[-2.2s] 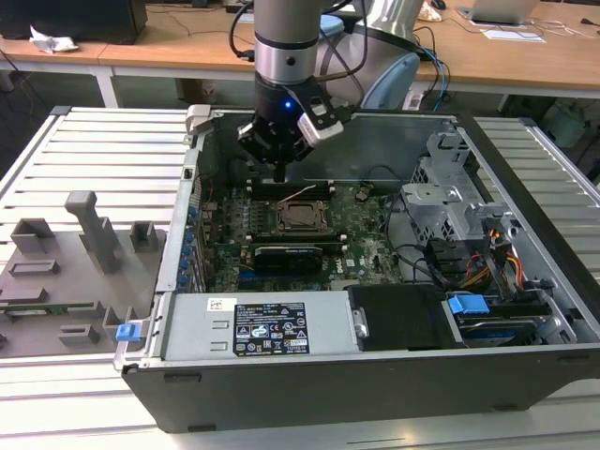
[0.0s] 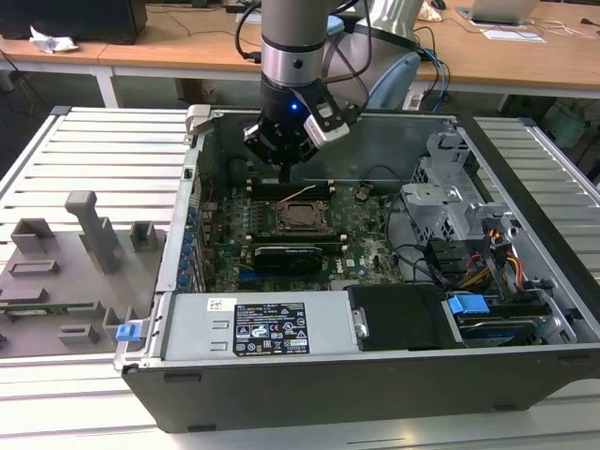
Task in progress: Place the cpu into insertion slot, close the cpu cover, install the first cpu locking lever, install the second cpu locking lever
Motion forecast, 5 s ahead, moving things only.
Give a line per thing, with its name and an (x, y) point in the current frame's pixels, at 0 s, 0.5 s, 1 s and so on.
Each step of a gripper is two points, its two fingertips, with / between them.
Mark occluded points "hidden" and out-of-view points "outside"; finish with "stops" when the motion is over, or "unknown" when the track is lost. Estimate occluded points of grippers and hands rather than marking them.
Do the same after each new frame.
gripper: (285, 183)/(284, 183) (284, 179)/(284, 179) (285, 182)/(285, 182) (288, 186)/(288, 186) (290, 189)/(289, 189) (290, 190)/(290, 190) (291, 191)/(291, 191) (294, 192)/(294, 192) (295, 193)/(295, 193) (300, 193)/(300, 193) (305, 194)/(305, 194)

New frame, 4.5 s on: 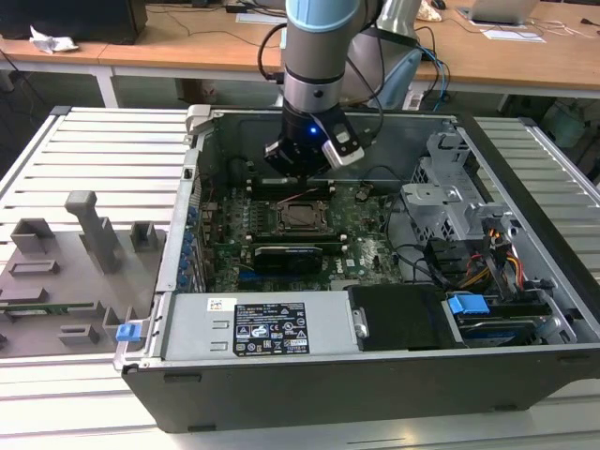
gripper: (300, 193)/(300, 193) (305, 194)/(305, 194) (308, 195)/(308, 195) (309, 201)/(309, 201) stops

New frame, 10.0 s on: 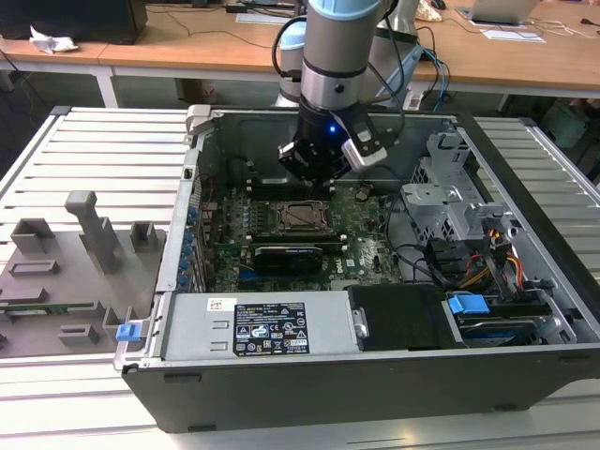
gripper: (315, 197)/(315, 197) (316, 198)/(315, 198) (316, 193)/(316, 193) (317, 196)/(317, 196) (318, 201)/(318, 201) (319, 206)/(318, 206) (319, 209)/(319, 209) (320, 212)/(319, 212) (317, 216)/(317, 216) (314, 218)/(314, 218) (313, 223)/(313, 223)

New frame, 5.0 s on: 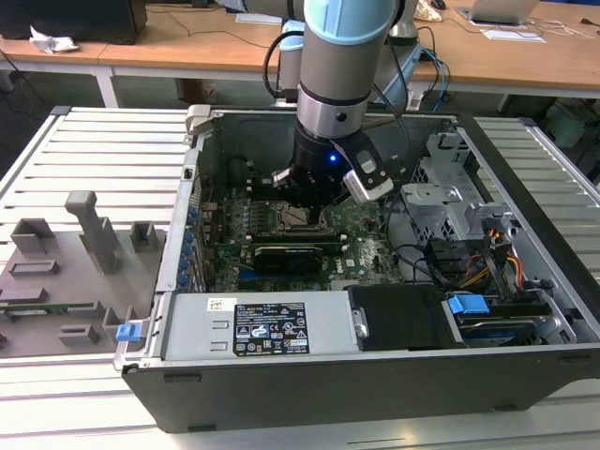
second CPU locking lever: (302, 220) (302, 221) (301, 223) (300, 225) (299, 226) (298, 228) stops
gripper: (313, 223)/(313, 223) (305, 224)/(305, 224) (296, 225)/(295, 225) (292, 230)/(291, 230) (287, 228)/(287, 228) (283, 232)/(283, 232) (280, 232)/(279, 232) stops

